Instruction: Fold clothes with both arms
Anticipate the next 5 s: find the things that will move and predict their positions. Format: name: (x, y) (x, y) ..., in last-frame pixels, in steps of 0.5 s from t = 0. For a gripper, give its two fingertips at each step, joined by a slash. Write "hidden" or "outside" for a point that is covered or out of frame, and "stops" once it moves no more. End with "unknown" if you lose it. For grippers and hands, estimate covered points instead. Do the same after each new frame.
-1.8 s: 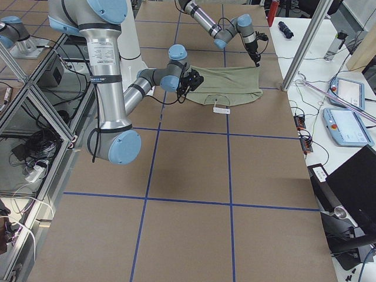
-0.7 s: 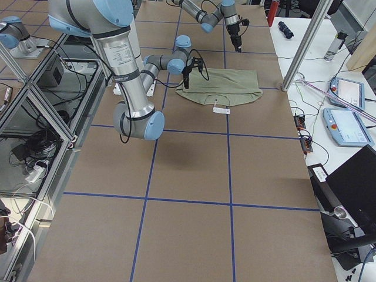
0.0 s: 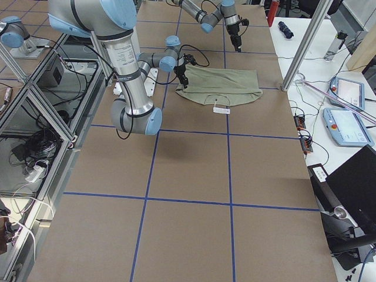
robot's right gripper: (182, 84)/(186, 88) (181, 87)/(184, 90) (183, 87)/(185, 89) (184, 86)/(186, 87) (187, 86)/(187, 86) (184, 96)/(184, 96) (177, 98)/(177, 98) (174, 88)/(176, 95) (177, 82)/(173, 93) (183, 83)/(174, 93) (189, 85)/(180, 94)

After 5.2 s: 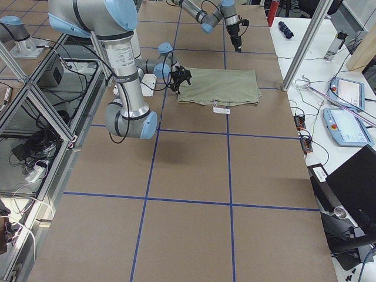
robot's left gripper: (237, 52)/(240, 53) (237, 52)/(240, 53) (237, 52)/(240, 53) (237, 52)/(240, 52) (235, 49)/(238, 50) (225, 48)/(228, 48) (204, 57)/(207, 57) (185, 64)/(189, 65) (183, 66)/(186, 67) (181, 68)/(183, 69) (180, 69)/(182, 70)
robot's right gripper: (190, 86)/(180, 95) (188, 88)/(179, 96) (186, 91)/(181, 95) (186, 91)/(185, 91) (187, 86)/(187, 87) (185, 86)/(184, 87) (183, 86)/(182, 87) stops

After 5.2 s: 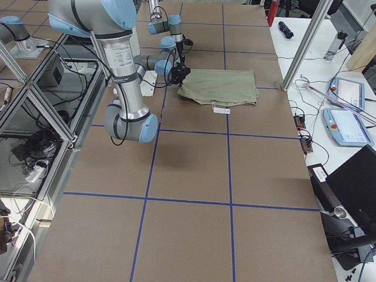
olive green shirt: (218, 87) (213, 87) (208, 86) (210, 87) (214, 87) (217, 88) (219, 88) stops
robot's left gripper: (180, 69)/(182, 70) (180, 70)/(181, 70) (179, 64)/(179, 64) (182, 51)/(183, 51) (205, 48)/(205, 48) (219, 55)/(219, 55) (230, 60)/(230, 60) (240, 63)/(242, 63) (246, 55)/(249, 56) (243, 47)/(245, 48) (240, 43)/(243, 44)
robot's right gripper: (182, 86)/(181, 86) (181, 86)/(181, 86) (175, 83)/(174, 83) (176, 76)/(175, 77) (196, 76)/(196, 76) (215, 81)/(214, 81) (228, 85)/(227, 86) (236, 92)/(234, 95) (257, 95)/(254, 106) (248, 89)/(244, 99) (232, 78)/(228, 88)

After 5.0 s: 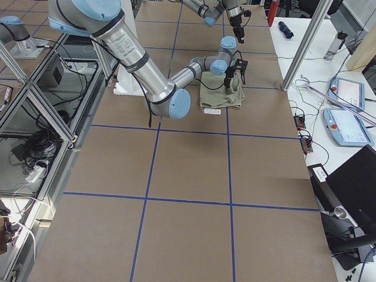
robot's left gripper: (241, 44)/(243, 44) (241, 42)/(243, 43) (241, 42)/(243, 43) (241, 41)/(243, 42) (241, 39)/(243, 40) (238, 26)/(238, 27) (233, 11)/(231, 14) outside/(227, 2) outside outside/(216, 1) outside/(213, 1)
robot's right gripper: (233, 78)/(230, 88) (219, 85)/(218, 87) (233, 93)/(233, 93) (252, 103)/(252, 103) (255, 107)/(255, 107) (256, 134)/(256, 136) (244, 159)/(245, 175) (232, 166)/(235, 184) (221, 165)/(223, 184) (216, 168)/(218, 187) (215, 169)/(217, 188)

